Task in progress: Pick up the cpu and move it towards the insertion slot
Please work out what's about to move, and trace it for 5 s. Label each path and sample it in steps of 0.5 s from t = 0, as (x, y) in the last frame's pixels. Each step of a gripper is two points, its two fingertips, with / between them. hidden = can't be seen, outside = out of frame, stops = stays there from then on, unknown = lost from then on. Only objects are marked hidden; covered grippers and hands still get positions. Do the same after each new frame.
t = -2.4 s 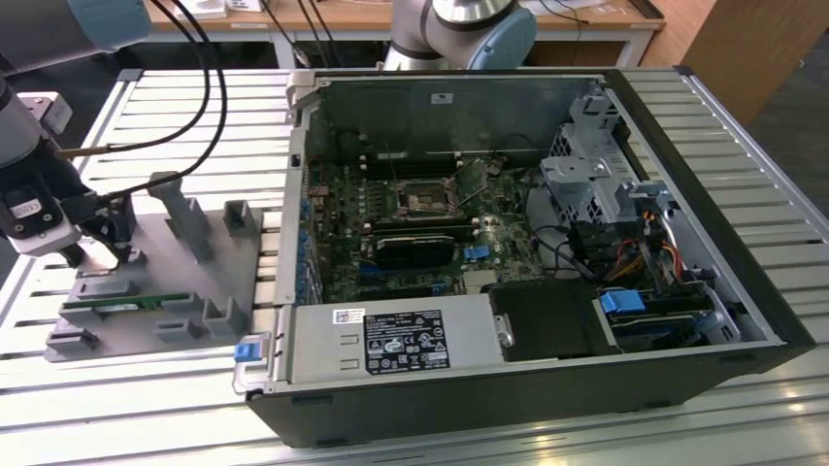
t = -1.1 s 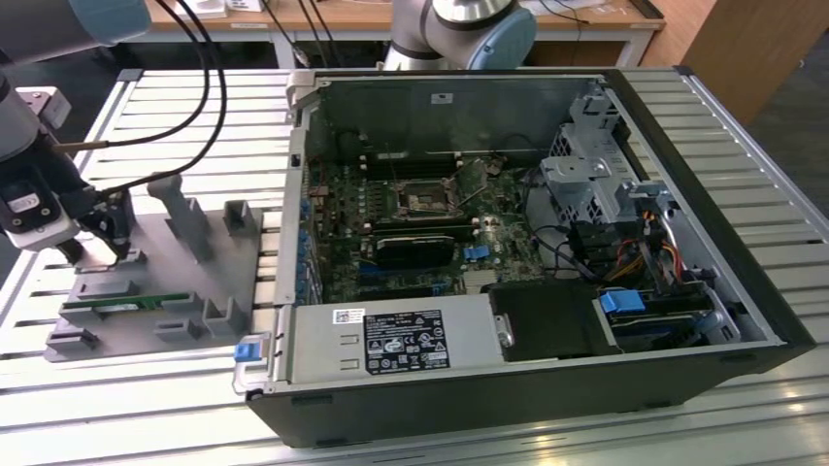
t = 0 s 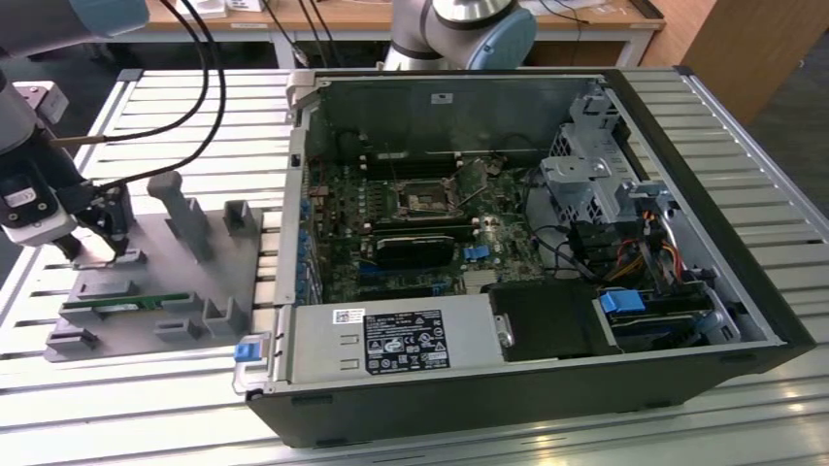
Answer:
silver square CPU: (93, 251) (92, 249) (91, 246) (90, 244) (89, 242) (88, 240) (87, 237) (85, 235) (84, 232) (83, 229) (81, 226)
gripper: (118, 249)/(78, 252) (117, 247)/(76, 250) (116, 245)/(76, 248) (116, 243)/(75, 246) (116, 240)/(75, 243) (115, 238)/(74, 241) (113, 235)/(72, 238) (112, 233)/(71, 235) (111, 230)/(69, 233) stops

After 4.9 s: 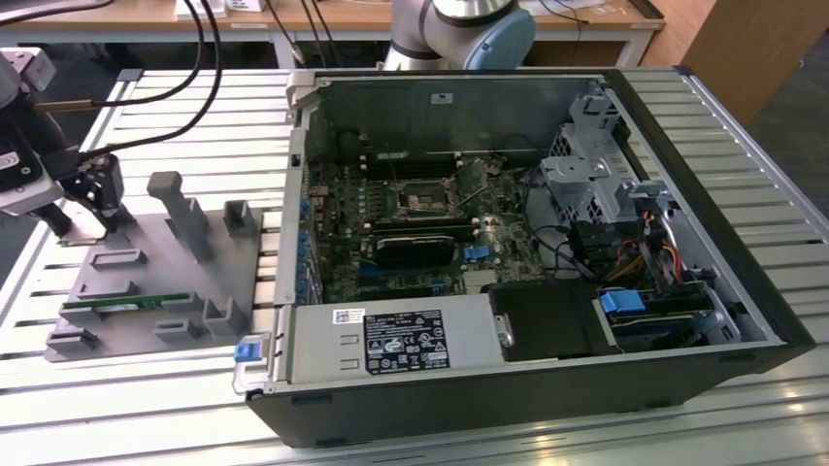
silver square CPU: (82, 227) (81, 224) (80, 222) (78, 219) (77, 217) (76, 215) (74, 212) (73, 209) (71, 206) stops
gripper: (109, 226)/(67, 229) (108, 224)/(66, 227) (107, 221)/(65, 224) (106, 219)/(64, 221) (105, 216)/(63, 219) (104, 214)/(61, 217) (103, 211)/(60, 214) (102, 209)/(58, 211) (100, 206)/(57, 209) (98, 203)/(55, 206) (96, 200)/(52, 202)

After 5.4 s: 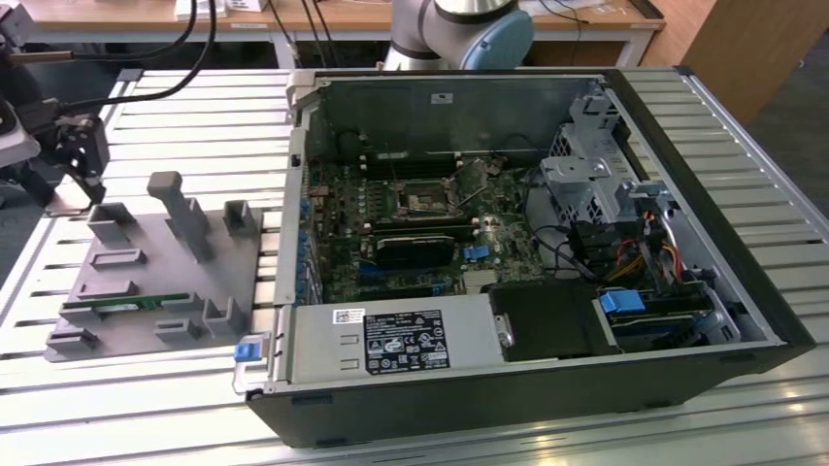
silver square CPU: (67, 198) (64, 194) (63, 191) (61, 188) (59, 185) (57, 182) (55, 177) (52, 173) (50, 168) (46, 163) (41, 158)
gripper: (94, 197)/(50, 199) (92, 193)/(48, 196) (91, 191)/(46, 193) (89, 187)/(44, 190) (87, 184)/(42, 186) (86, 181)/(40, 183) (84, 177)/(38, 180) (81, 171)/(34, 174) (78, 167)/(32, 169) (75, 162)/(27, 164) (71, 155)/(23, 158)

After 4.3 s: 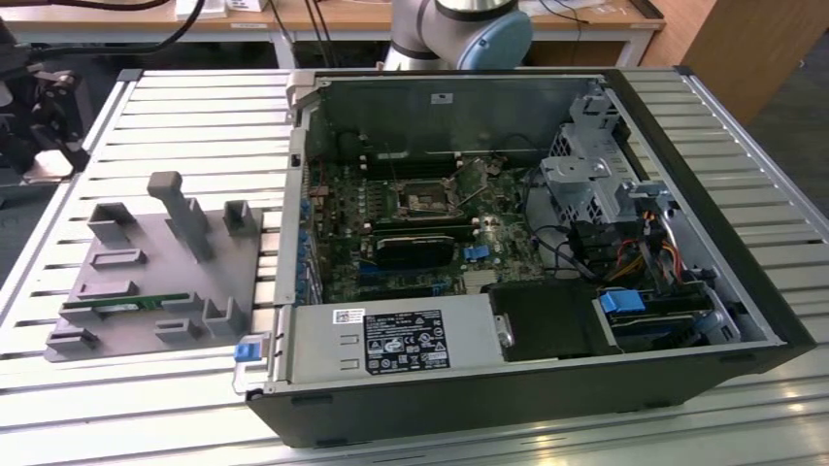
silver square CPU: (48, 166) (43, 160) (38, 154) (34, 149) (29, 143) (25, 137) (21, 131) (17, 124) (13, 118) (8, 111) (4, 103)
gripper: (77, 164)/(29, 167) (72, 158)/(24, 160) (69, 152)/(20, 154) (64, 146)/(15, 148) (61, 140)/(11, 142) (55, 133)/(5, 135) (51, 127)/(0, 129) (48, 122)/outside (44, 116)/outside (38, 108)/outside (32, 100)/outside

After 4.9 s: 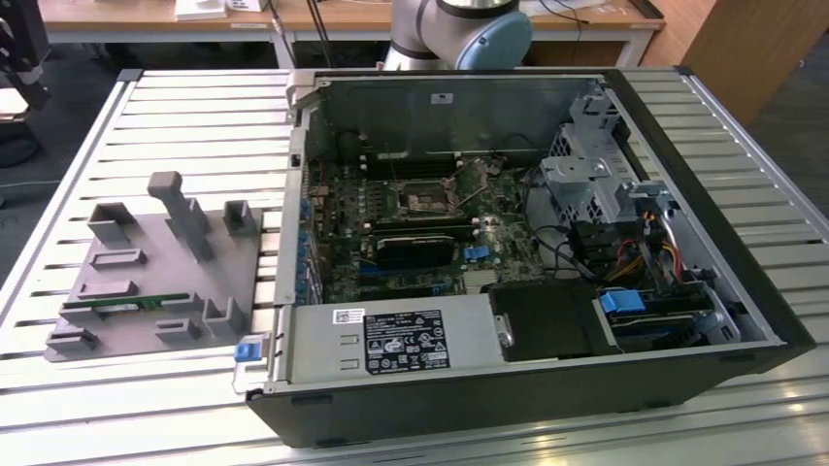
silver square CPU: (4, 105) (2, 97) (1, 90) (1, 85) (2, 85) (4, 85) (6, 84) (9, 84) (12, 84) (16, 84) (20, 84)
gripper: (33, 102)/outside (27, 93)/outside (21, 84)/outside (21, 83)/outside (25, 83)/outside (29, 83)/outside (36, 83)/outside (41, 83)/outside (45, 83)/outside (49, 83)/outside (53, 82)/outside

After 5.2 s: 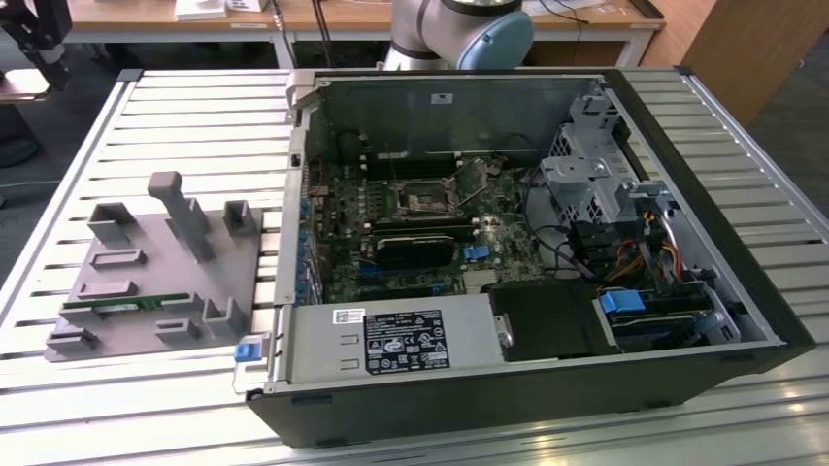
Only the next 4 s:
silver square CPU: (22, 84) (27, 84) (32, 84) (39, 84) (45, 84) (52, 84) (58, 84) (64, 83) (70, 83)
gripper: (54, 82)/outside (59, 82)/(3, 84) (65, 82)/(10, 83) (72, 82)/(18, 83) (78, 82)/(23, 83) (84, 81)/(30, 83) (91, 81)/(37, 83) (98, 81)/(44, 82) (103, 81)/(49, 82)

